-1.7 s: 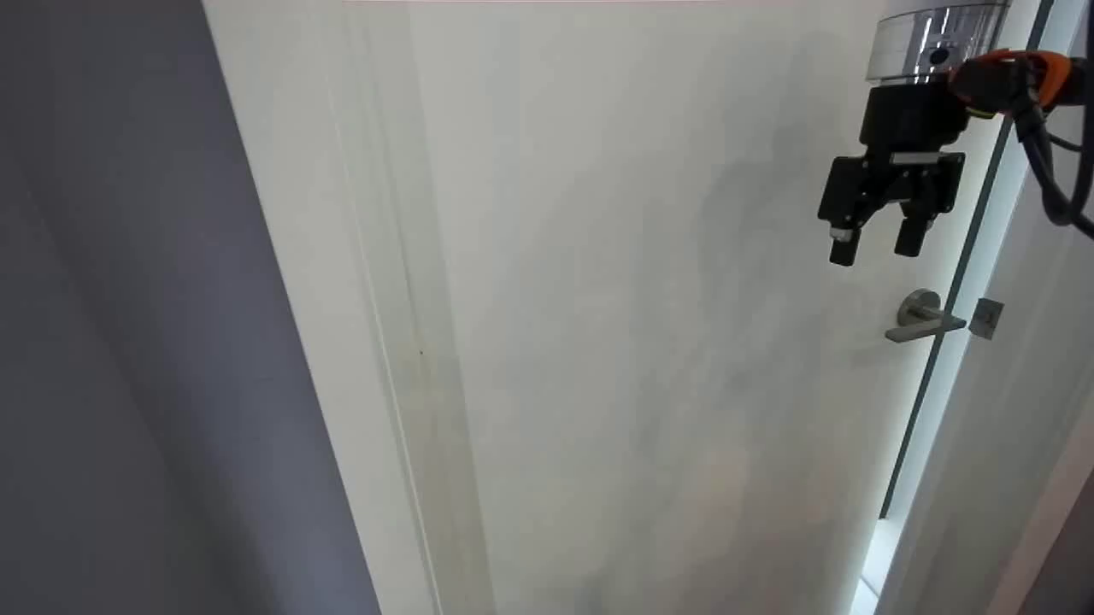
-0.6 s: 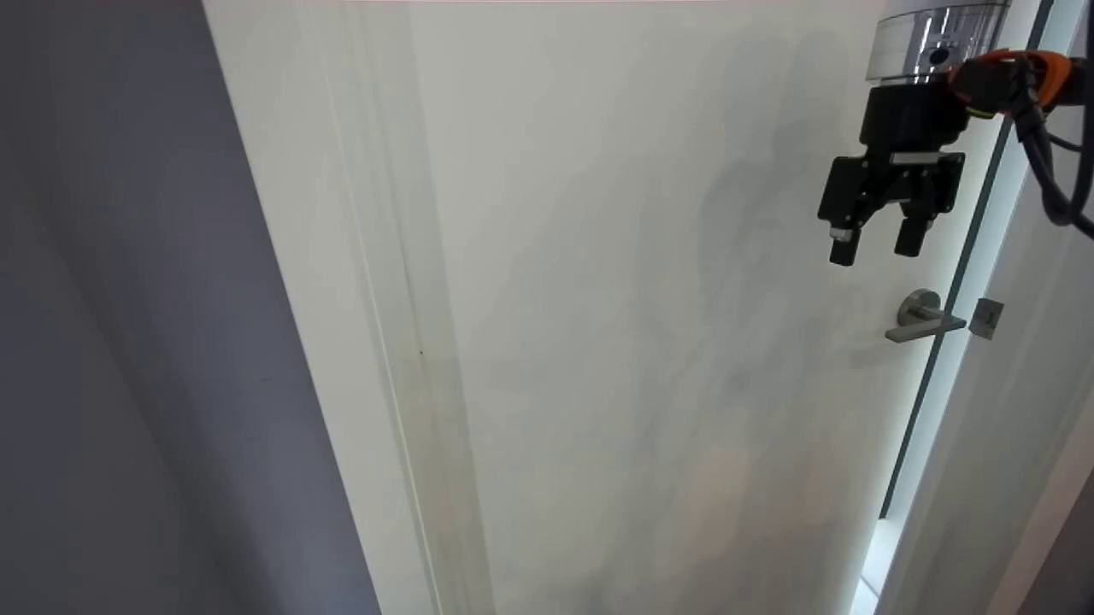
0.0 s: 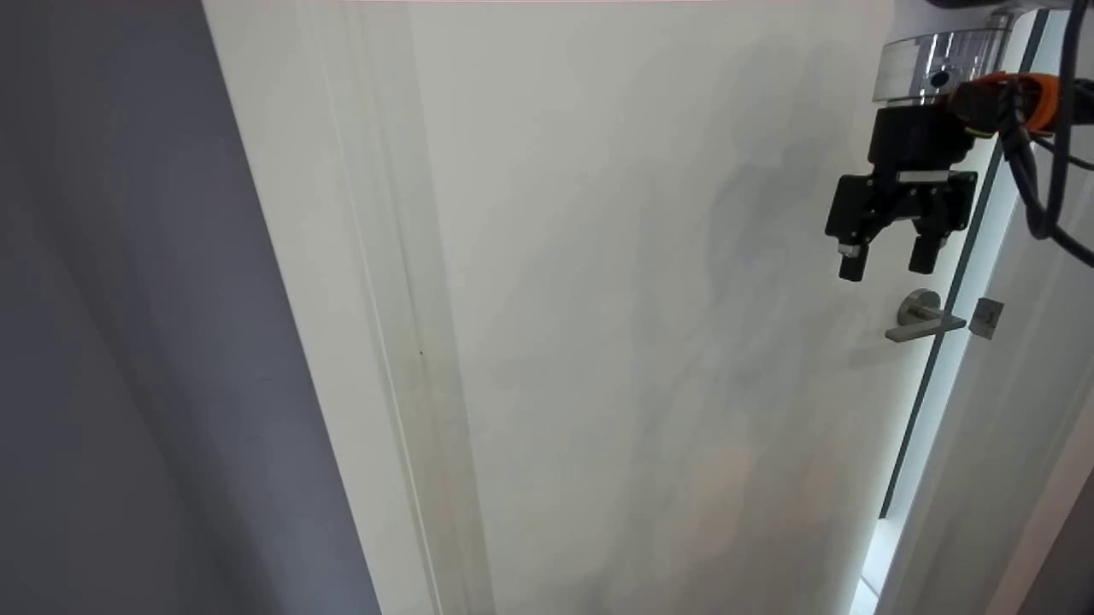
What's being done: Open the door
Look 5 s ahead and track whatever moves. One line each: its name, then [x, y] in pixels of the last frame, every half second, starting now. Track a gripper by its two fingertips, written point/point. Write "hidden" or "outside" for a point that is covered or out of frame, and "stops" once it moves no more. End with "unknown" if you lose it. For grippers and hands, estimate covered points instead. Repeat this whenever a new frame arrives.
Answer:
white door with lever handle: [680, 307] [680, 307] [680, 307] [680, 307] [680, 307] [680, 307] [680, 307] [677, 307] [673, 306] [659, 302] [647, 299]
gripper: [918, 271]/[852, 279] [946, 313]/[866, 313] [955, 330]/[872, 317] [958, 326]/[877, 308] [965, 336]/[885, 315] [957, 343]/[885, 317] [940, 348]/[897, 329] [925, 344]/[903, 332] [918, 338]/[897, 327] [894, 327]/[874, 316] [873, 317]/[854, 308]

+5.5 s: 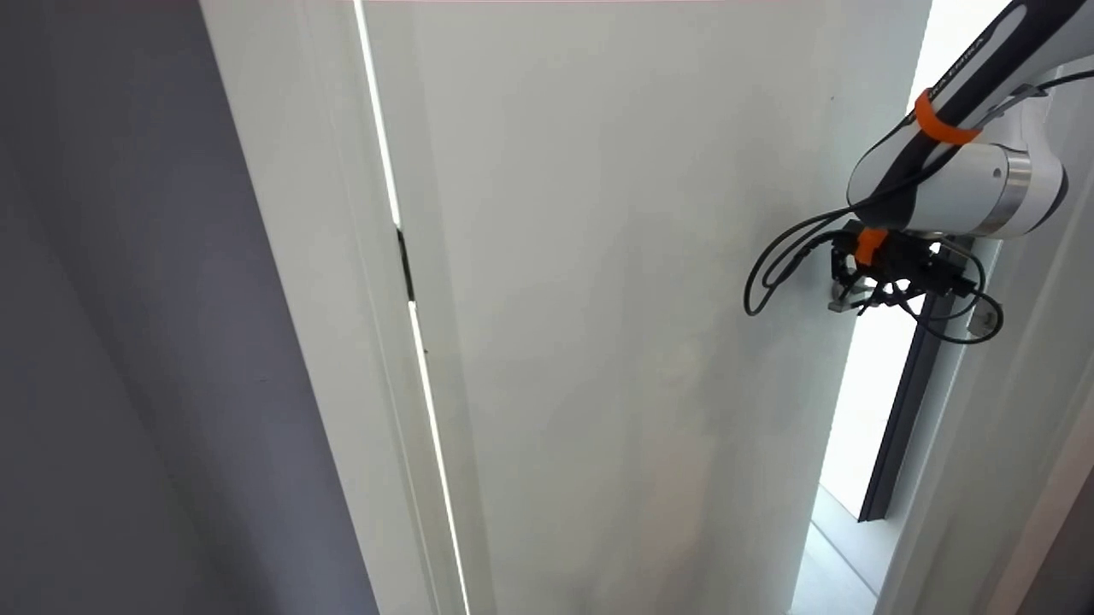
white door with lever handle: [639, 297] [634, 295] [629, 294] [625, 293] [616, 290] [605, 288] [595, 285] stops
gripper: [859, 312]/[841, 302] [847, 307]/[830, 298] [841, 305]/[824, 296] [834, 299]/[805, 286] [787, 233]/[740, 209] [784, 214]/[741, 186] [825, 233]/[779, 207] [884, 232]/[834, 210] [933, 229]/[878, 211] [957, 231]/[899, 214] [958, 231]/[900, 214]

